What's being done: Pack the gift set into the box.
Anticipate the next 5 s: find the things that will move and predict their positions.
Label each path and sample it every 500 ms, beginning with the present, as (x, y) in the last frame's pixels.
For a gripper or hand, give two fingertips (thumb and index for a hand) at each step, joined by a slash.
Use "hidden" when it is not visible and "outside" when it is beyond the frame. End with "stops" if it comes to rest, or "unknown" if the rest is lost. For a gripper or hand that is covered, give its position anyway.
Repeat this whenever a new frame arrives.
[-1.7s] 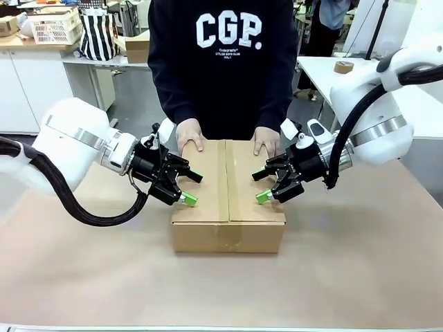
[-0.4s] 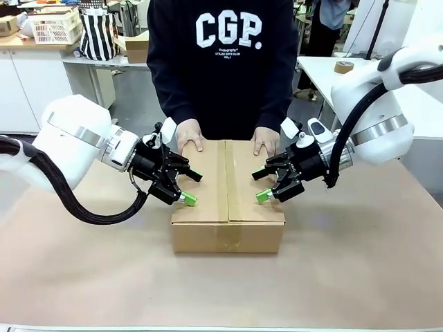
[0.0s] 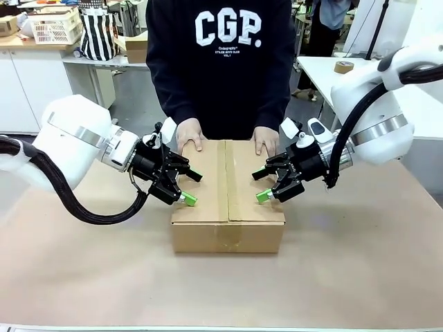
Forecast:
brown tape roll: (344, 67) (344, 67) (351, 63) (359, 58) (355, 56) (301, 65) (248, 74) (234, 81) (229, 86) (225, 109) (230, 124)
hand on the left: (199, 149)/(180, 154) (236, 140)/(237, 145) (247, 138)/(248, 144) (251, 138)/(249, 144) (254, 132)/(249, 139) (248, 102)/(246, 112) (242, 72)/(243, 86) (236, 76)/(239, 88) (229, 87)/(235, 97) (229, 125)/(232, 135) (233, 194)/(239, 204)
hand on the right: (258, 154)/(272, 158) (272, 127)/(277, 129) (300, 100)/(304, 103) (332, 72)/(337, 76) (347, 52)/(352, 57) (298, 59)/(300, 68) (249, 66)/(248, 78) (233, 67)/(230, 75) (226, 67)/(221, 68) (220, 89)/(226, 96) (227, 110)/(235, 121)

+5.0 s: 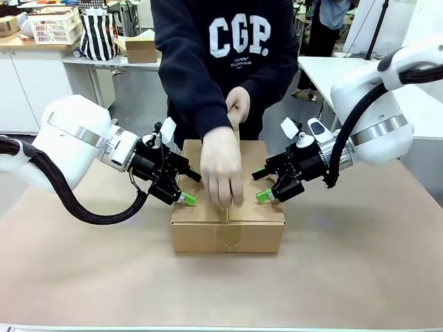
brown tape roll: (230, 124) (230, 136) (231, 140) (231, 140) (232, 138) (232, 131) (230, 122) (227, 122) (226, 127) (225, 133) (235, 136)
hand on the left: (233, 194)/(239, 204) (233, 236)/(238, 245) (234, 248)/(236, 257) (233, 247)/(235, 257) (247, 211)/(247, 226) (249, 157)/(249, 178) (235, 116)/(238, 138) (230, 118)/(234, 138) (229, 126)/(234, 142) (227, 133)/(233, 147) (226, 140)/(232, 152)
hand on the right: (227, 110)/(235, 121) (229, 131)/(236, 138) (230, 138)/(239, 144) (229, 138)/(239, 144) (231, 131)/(241, 140) (231, 117)/(239, 129) (229, 107)/(235, 118) (226, 111)/(234, 121) (223, 117)/(231, 126) (220, 124)/(229, 132) (229, 128)/(238, 136)

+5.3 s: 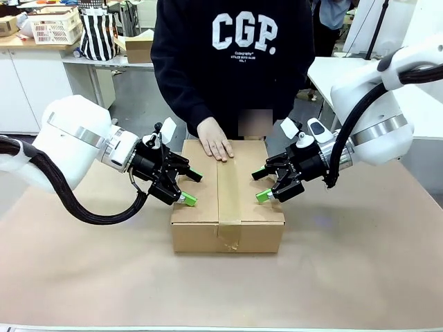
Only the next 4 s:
brown tape roll: (252, 136) (277, 142) (291, 147) (287, 145) (282, 139) (276, 137) (274, 146) stops
hand on the left: (228, 144)/(232, 156) (240, 167)/(235, 183) (237, 156)/(230, 171) (225, 145)/(219, 157) outside outside outside outside (172, 152)/(167, 161)
hand on the right: (246, 128)/(254, 137) (276, 140)/(284, 144) (284, 145)/(291, 149) (282, 144)/(289, 149) (278, 139)/(282, 146) (274, 140)/(278, 145) (273, 149)/(279, 151) stops
robot's left gripper: (195, 203)/(202, 180) (195, 203)/(202, 180) (195, 203)/(202, 180) (195, 203)/(202, 180) (195, 202)/(202, 179) (195, 202)/(202, 179) (196, 202)/(203, 179) (190, 147)/(201, 146) (155, 108)/(162, 139)
robot's right gripper: (253, 179)/(256, 198) (253, 179)/(256, 198) (253, 180)/(256, 198) (253, 179)/(256, 198) (253, 179)/(256, 198) (253, 179)/(256, 198) (252, 179)/(256, 198) (263, 168)/(271, 163) (341, 153)/(345, 121)

